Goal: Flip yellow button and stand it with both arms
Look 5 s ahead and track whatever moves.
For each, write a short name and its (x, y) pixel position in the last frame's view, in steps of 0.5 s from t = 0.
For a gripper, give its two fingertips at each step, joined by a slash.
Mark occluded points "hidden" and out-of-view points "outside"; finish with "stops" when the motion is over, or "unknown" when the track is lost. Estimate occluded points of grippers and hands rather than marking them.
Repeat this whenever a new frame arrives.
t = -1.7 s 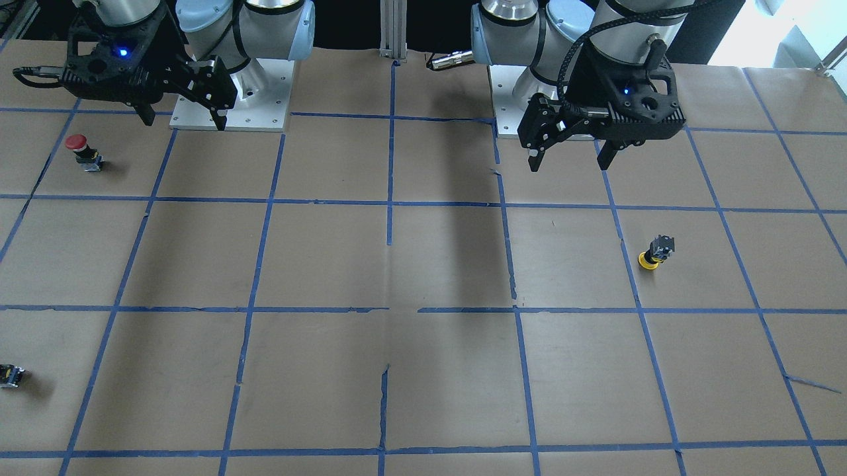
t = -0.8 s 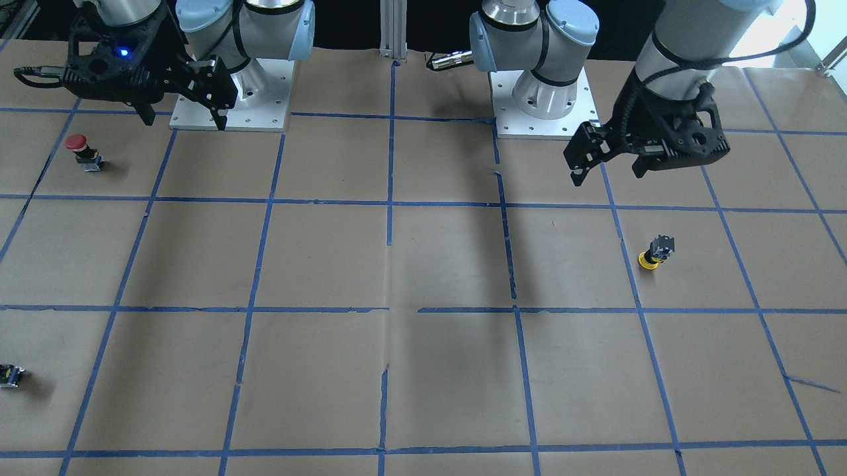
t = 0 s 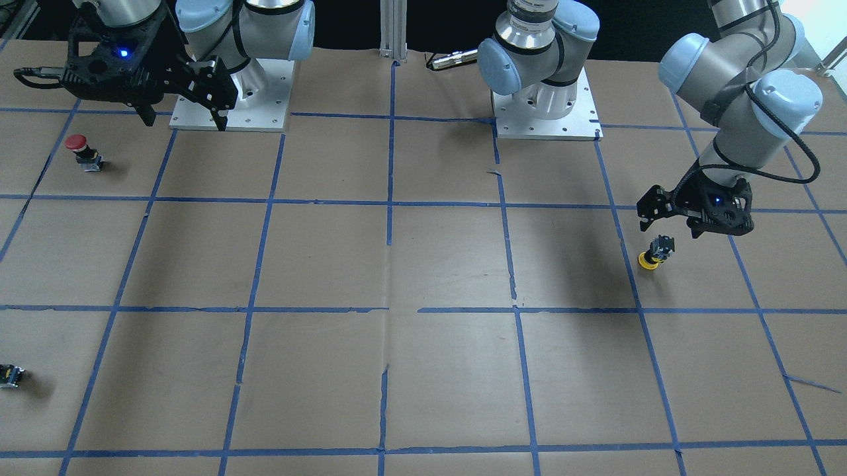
yellow push button: (656, 253) (656, 253) (654, 254) (648, 260) (575, 250) (469, 231) (392, 191) (360, 160) (350, 139) (337, 121) (323, 104)
robot's left gripper: (689, 234)/(643, 228) (690, 248)/(646, 238) (680, 250)/(648, 243) (670, 253)/(654, 249) (617, 259)/(604, 254) (494, 240)/(487, 232) (398, 191)/(398, 179) (381, 170)/(385, 157) (371, 150)/(375, 137) (350, 121)/(353, 107) (340, 108)/(342, 93)
robot's right gripper: (221, 125)/(156, 121) (221, 125)/(156, 121) (221, 126)/(156, 122) (220, 127)/(155, 122) (222, 127)/(156, 122) (219, 130)/(156, 121) (248, 139)/(203, 123) (269, 117)/(238, 102) (273, 115)/(259, 97) (284, 143)/(275, 116) (295, 134)/(285, 105)

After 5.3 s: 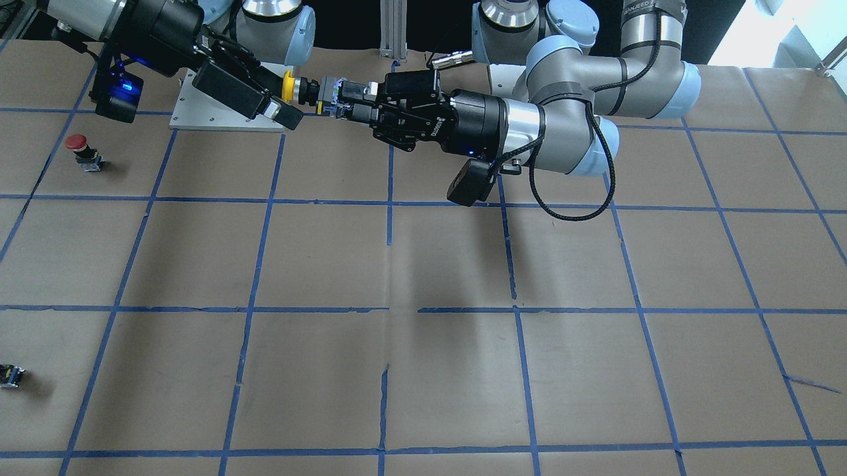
yellow push button: (315, 94) (315, 90) (316, 86) (319, 83) (257, 108) (192, 134) (128, 161) (76, 193) (34, 222) (34, 240) (38, 249)
robot's left gripper: (337, 106)/(339, 91) (337, 103)/(338, 87) (337, 101)/(338, 85) (341, 111)/(345, 80) (354, 131)/(346, 91) (375, 177)/(344, 142) (376, 189)/(333, 152) (404, 191)/(350, 165) (499, 170)/(439, 162) (581, 163)/(519, 161) (591, 160)/(530, 157)
robot's right gripper: (298, 120)/(287, 92) (300, 102)/(289, 76) (305, 97)/(298, 81) (305, 94)/(300, 82) (274, 114)/(268, 103) (205, 135)/(187, 130) (120, 168)/(95, 168) (64, 205)/(36, 209) (35, 225)/(6, 231) (34, 247)/(7, 253) (46, 251)/(19, 256)

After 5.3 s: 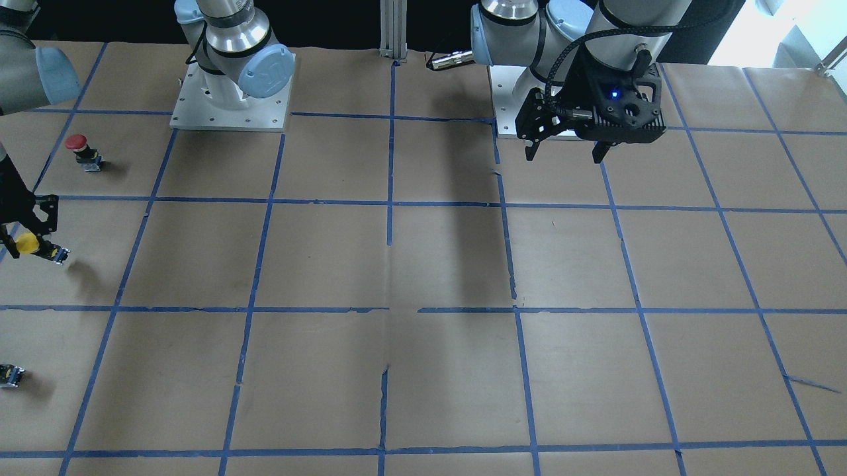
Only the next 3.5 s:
robot's right gripper: (47, 249)/(20, 254) (50, 245)/(24, 250) (56, 246)/(30, 251) (66, 240)/(18, 250) (60, 226)/(2, 234) (55, 196)/outside (155, 139)/(97, 135) (233, 112)/(174, 107)

